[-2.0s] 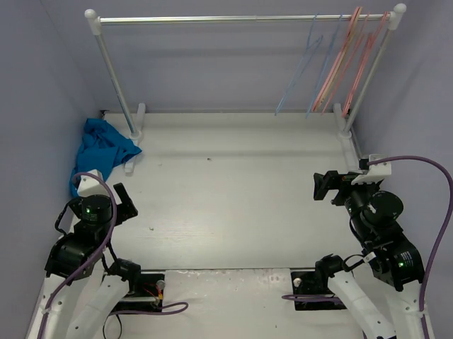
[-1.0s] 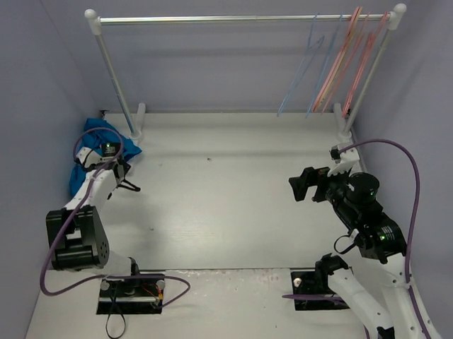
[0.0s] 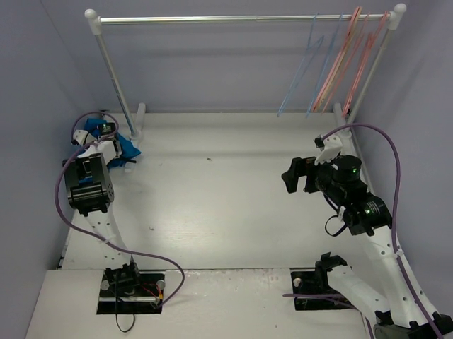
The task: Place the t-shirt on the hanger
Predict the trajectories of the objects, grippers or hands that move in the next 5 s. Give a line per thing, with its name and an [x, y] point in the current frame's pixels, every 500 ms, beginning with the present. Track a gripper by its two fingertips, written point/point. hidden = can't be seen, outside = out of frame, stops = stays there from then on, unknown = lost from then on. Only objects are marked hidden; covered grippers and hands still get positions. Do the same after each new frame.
blue t-shirt: [103, 150] [104, 133] [146, 146] [194, 181] [206, 189] [207, 197] [207, 210] [207, 211] [207, 211] [207, 211] [206, 200]
robot's left gripper: [102, 163]/[102, 163] [90, 107]/[91, 106] [172, 137]/[177, 134] [164, 215]/[177, 206] [161, 206]/[172, 197] [166, 201]/[166, 201] [148, 230]/[154, 226] [156, 187]/[169, 183] [178, 184]/[190, 183] [181, 188]/[182, 188] [160, 166]/[160, 166]
robot's right gripper: [283, 175]/[308, 170] [283, 171]/[308, 165] [274, 172]/[298, 162] [264, 175]/[277, 169] [232, 192]/[247, 187] [233, 194]/[235, 194] [252, 195]/[267, 193] [248, 182]/[257, 177] [235, 186]/[246, 179] [236, 183]/[241, 181] [249, 158]/[249, 158]

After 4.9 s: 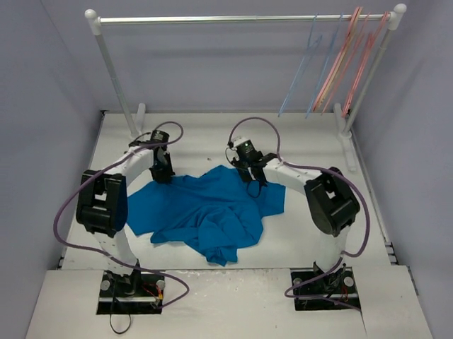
blue t-shirt: [207, 208] [204, 181] [207, 181] [213, 196] [217, 204] stops
light blue wire hanger: [303, 66] [302, 66] [302, 66] [302, 66] [302, 66] [302, 66] [302, 66] [303, 67] [303, 63] [290, 70] [269, 118]
robot's left gripper: [171, 182]/[171, 182] [135, 120]/[135, 120] [164, 205]/[165, 204] [151, 181]/[167, 174] [141, 187]/[164, 178] [141, 195]/[164, 188] [144, 196]/[166, 189] [146, 196]/[168, 189] [147, 196]/[169, 189] [147, 197]/[170, 189] [154, 194]/[170, 190]
robot's right gripper: [245, 175]/[245, 175] [261, 129]/[262, 129] [267, 192]/[268, 192] [256, 155]/[279, 153] [270, 81]/[298, 87] [284, 77]/[307, 85] [283, 84]/[295, 88] [291, 91]/[295, 92] [298, 87]/[298, 87] [292, 81]/[292, 81] [283, 122]/[283, 121]

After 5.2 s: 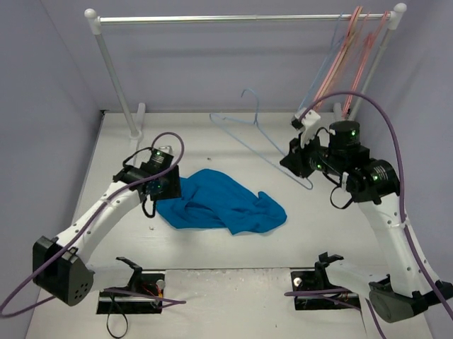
blue t-shirt: [217, 204] [217, 204] [217, 204] [210, 199] [205, 196] [205, 196] [207, 196] [208, 194] [209, 192] [209, 187] [212, 187]
light blue wire hanger: [259, 139] [260, 170] [258, 172] [248, 176] [235, 180] [228, 182] [224, 180] [223, 172] [224, 166] [222, 158] [222, 155]
robot's left gripper: [170, 196]/[180, 195] [182, 205]/[192, 205] [185, 206]/[185, 206] [173, 174]/[173, 174] [176, 165]/[176, 165] [175, 166]/[175, 166] [179, 166]/[179, 166] [186, 161]/[186, 161] [198, 160]/[198, 160] [210, 145]/[210, 145] [219, 154]/[224, 156]
robot's right gripper: [281, 162]/[282, 162] [284, 191]/[284, 191] [283, 193]/[283, 193] [272, 196]/[272, 195] [258, 201]/[258, 201] [250, 200]/[251, 200] [247, 200]/[247, 199] [247, 184]/[247, 183] [245, 184]/[246, 184] [245, 177]/[246, 176] [243, 170]/[243, 170]

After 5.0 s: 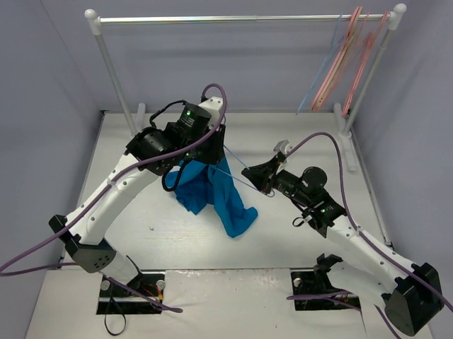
blue t-shirt: [212, 187] [208, 188] [202, 185] [199, 186] [198, 187] [194, 190] [194, 190] [195, 191] [188, 190] [190, 193] [186, 190]
light blue wire hanger: [222, 155] [218, 158] [213, 160] [211, 162] [207, 163] [207, 166] [205, 165] [199, 170] [182, 158] [175, 161] [176, 158]
robot's left gripper: [219, 154]/[224, 156] [189, 139]/[209, 148] [156, 143]/[171, 150] [171, 139]/[181, 155] [178, 149]/[184, 164] [184, 161]/[185, 163] [190, 158]/[191, 161] [196, 163]/[197, 163] [183, 153]/[184, 153] [171, 154]/[172, 154] [176, 154]/[176, 154]
robot's right gripper: [243, 170]/[243, 170] [241, 176]/[241, 175] [237, 178]/[237, 178] [236, 179]/[236, 178] [231, 177]/[231, 176] [233, 174]/[233, 173] [231, 171]/[232, 171] [229, 172]/[229, 172] [243, 150]/[252, 143] [213, 176]/[221, 171] [203, 199]/[211, 194]

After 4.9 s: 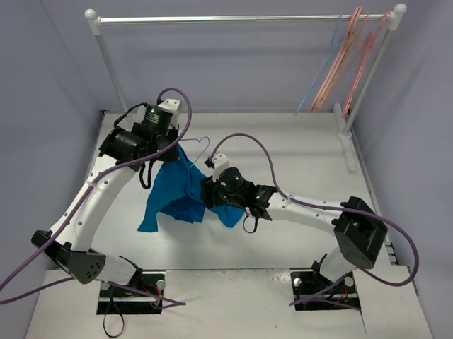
blue t-shirt: [185, 190] [187, 189] [186, 190] [184, 192] [183, 192] [183, 192] [183, 193] [183, 194] [184, 191] [189, 186] [198, 173]
light blue wire hanger: [175, 156] [179, 164] [179, 161] [181, 160] [180, 160] [179, 160] [177, 167] [178, 172] [180, 171] [187, 161] [196, 145]
robot's left gripper: [175, 153]/[175, 153] [175, 162]/[176, 162] [177, 158]/[177, 158] [180, 158]/[181, 158] [179, 159]/[179, 159] [178, 159]/[179, 159] [174, 163]/[175, 163] [173, 169]/[173, 169] [172, 168]/[172, 168] [180, 161]/[181, 161] [190, 139]/[191, 140]
robot's right gripper: [201, 196]/[211, 190] [231, 171]/[231, 171] [230, 166]/[238, 163] [218, 176]/[224, 174] [219, 171]/[225, 170] [215, 172]/[221, 171] [226, 168]/[226, 168] [238, 155]/[238, 155] [239, 150]/[239, 150] [231, 137]/[231, 137] [225, 123]/[225, 123]

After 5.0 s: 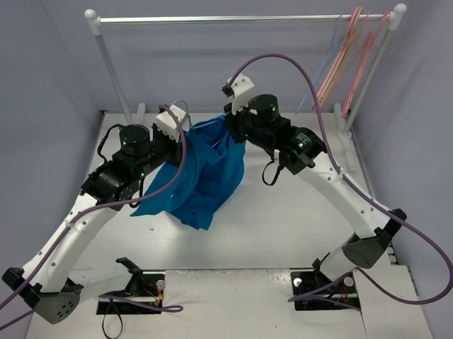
blue t-shirt: [198, 172] [203, 185] [207, 190] [210, 190] [211, 192] [212, 196] stops
light blue wire hanger: [196, 145] [205, 155] [210, 165] [210, 172] [211, 177] [213, 183] [213, 182] [214, 180] [217, 181] stops
robot's left gripper: [190, 139]/[191, 140] [202, 151]/[202, 151] [207, 162]/[207, 162] [206, 168]/[206, 168] [206, 176]/[206, 177] [207, 178]/[207, 179] [208, 180]/[209, 181] [212, 175]/[212, 175] [217, 180]/[217, 180] stops
robot's right gripper: [225, 123]/[225, 123] [223, 135]/[223, 134] [222, 154]/[223, 154] [229, 159]/[238, 148] [256, 154]/[264, 141] [254, 172]/[256, 160] [251, 169]/[252, 166] [253, 173]/[254, 171] [248, 174]/[248, 170] [246, 178]/[246, 173] [247, 180]/[247, 179]

